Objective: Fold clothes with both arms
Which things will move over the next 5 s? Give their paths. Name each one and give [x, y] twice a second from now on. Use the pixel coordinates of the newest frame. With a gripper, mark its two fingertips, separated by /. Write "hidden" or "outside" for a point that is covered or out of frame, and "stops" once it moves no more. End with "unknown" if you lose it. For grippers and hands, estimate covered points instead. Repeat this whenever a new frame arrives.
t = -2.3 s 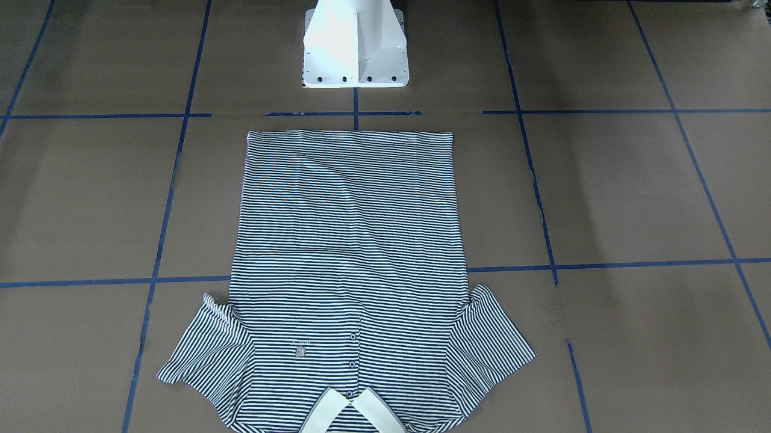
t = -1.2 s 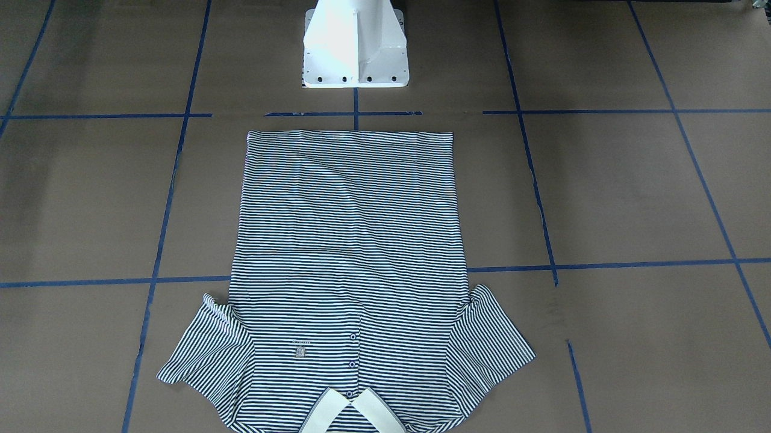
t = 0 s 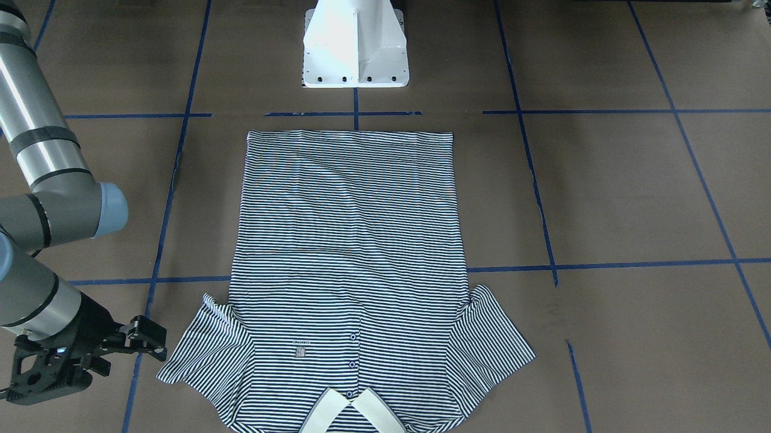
robot's left gripper: outside outside outside outside outside outside outside outside outside outside [761, 267]/[712, 260]
robot's right gripper: [162, 356]/[110, 370] [184, 362]/[135, 376] [189, 366]/[148, 377] [188, 366]/[153, 376] [180, 374]/[175, 375] [197, 369]/[197, 369] [262, 334]/[262, 335] [305, 357]/[304, 357] [315, 363]/[287, 370] [322, 359]/[270, 373] [256, 340]/[199, 350]

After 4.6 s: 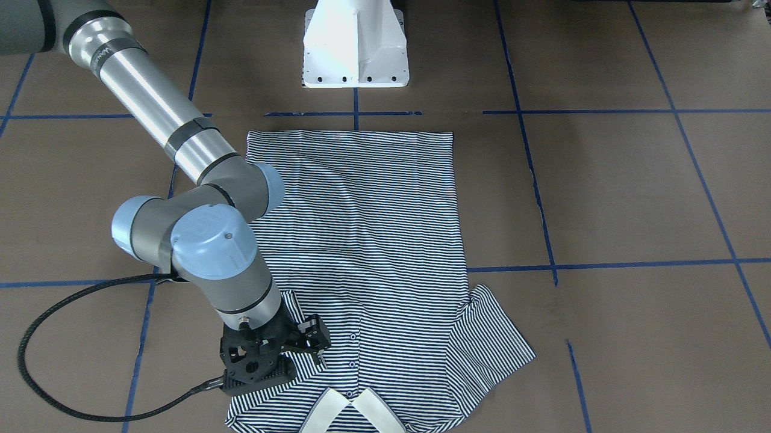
robot's left gripper: outside [729, 274]/[681, 269] [608, 310]/[561, 314] [555, 345]/[512, 353] [557, 353]/[515, 361] [552, 352]/[510, 359] [546, 351]/[507, 357] [540, 353]/[510, 358] [520, 358]/[518, 358] [493, 360]/[492, 360] [421, 336]/[420, 336]
robot's right gripper: [316, 360]/[263, 373] [230, 326]/[172, 334] [168, 289]/[109, 300] [159, 286]/[103, 298] stops

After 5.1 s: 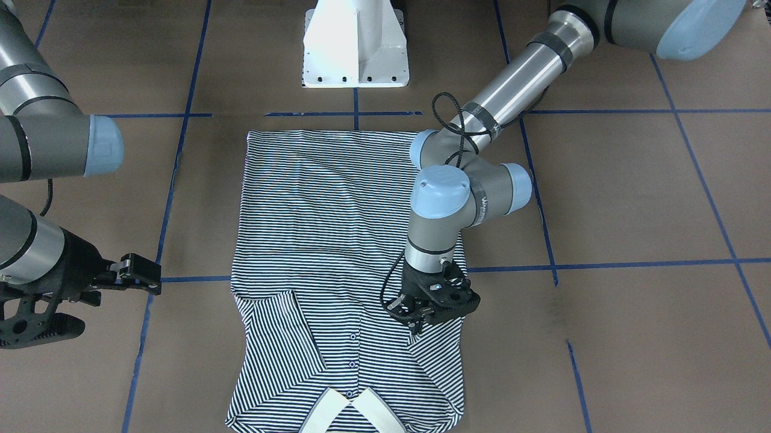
robot's left gripper: [416, 335]/[415, 335] [397, 336]/[396, 336] [404, 338]/[384, 345] [415, 302]/[371, 310] [480, 223]/[435, 219] [505, 190]/[460, 182] [501, 185]/[456, 177] stops
robot's right gripper: [158, 289]/[103, 300] [158, 289]/[102, 300] [157, 289]/[102, 300] [155, 279]/[100, 289] [176, 207]/[130, 210] [229, 147]/[190, 146] [260, 130]/[224, 129] [274, 134]/[238, 132] [272, 138]/[236, 136] [267, 140]/[240, 138] [255, 140]/[253, 139]

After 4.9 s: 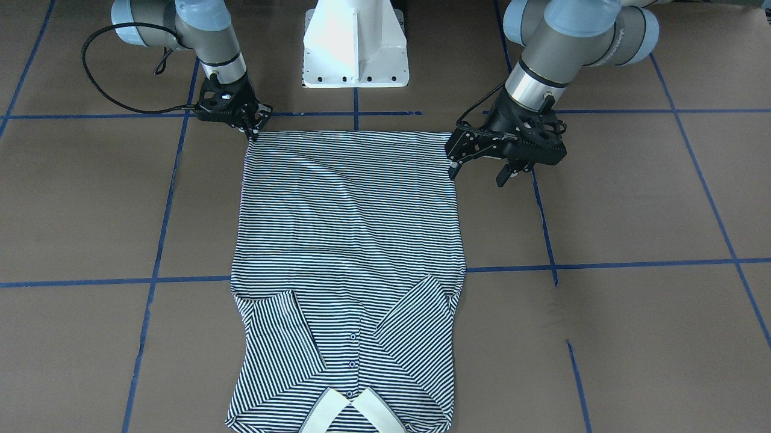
robot's left gripper: [496, 186]/[451, 178] [492, 183]/[448, 176] [484, 146]/[447, 149] [460, 126]/[428, 133] [460, 137]/[431, 145] [462, 138]/[435, 146] [462, 139]/[435, 147] [457, 139]/[433, 147] [452, 140]/[436, 145] [440, 141]/[439, 141] [427, 120]/[426, 120]

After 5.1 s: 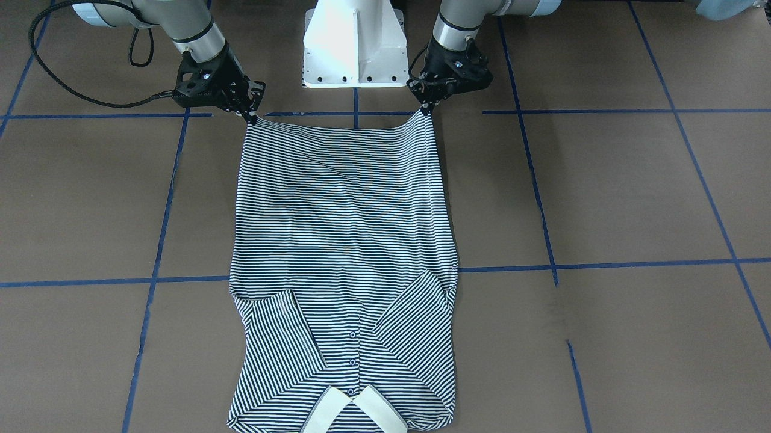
striped polo shirt: [345, 283] [346, 246] [347, 210] [348, 216] [350, 241] [352, 257] [352, 260] stops
robot's left gripper: [425, 117]/[424, 117] [422, 67]/[421, 67] [425, 29]/[424, 29] [441, 78]/[440, 78] [463, 147]/[462, 147] [474, 217]/[473, 217] [483, 258]/[482, 258] [480, 274]/[480, 274] [484, 286]/[483, 287] [477, 287]/[476, 288] [483, 280]/[456, 290]
robot's right gripper: [255, 123]/[254, 123] [247, 75]/[246, 76] [245, 58]/[244, 58] [228, 119]/[227, 119] [232, 184]/[231, 185] [226, 251]/[225, 251] [227, 297]/[226, 297] [233, 306]/[232, 307] [234, 315]/[233, 315] [236, 315]/[235, 316] [250, 307]/[224, 311]

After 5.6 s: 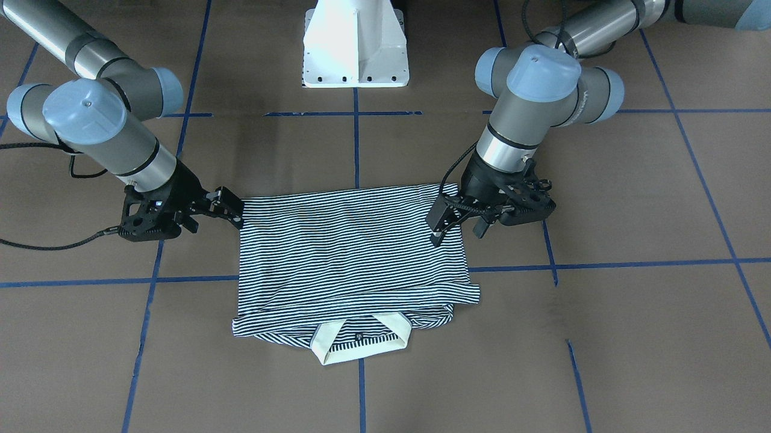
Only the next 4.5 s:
striped polo shirt: [352, 265] [352, 265] [352, 265] [350, 262] [330, 237] [312, 207] [296, 170] [290, 156] stops
robot's left gripper: [475, 239]/[435, 246] [474, 220]/[433, 226] [473, 218]/[432, 224] [474, 218]/[433, 224] [474, 218]/[433, 224] [472, 218]/[431, 223] [465, 213]/[424, 218] [429, 168]/[397, 179] [413, 132]/[386, 146] [412, 136]/[387, 150]
robot's right gripper: [241, 226]/[200, 230] [259, 193]/[221, 194] [270, 202]/[236, 202] [259, 207]/[245, 207] [248, 191]/[246, 191] [243, 107]/[242, 107] [263, 59]/[253, 61] [271, 86]/[237, 93] [269, 107]/[233, 113] [270, 110]/[234, 116]

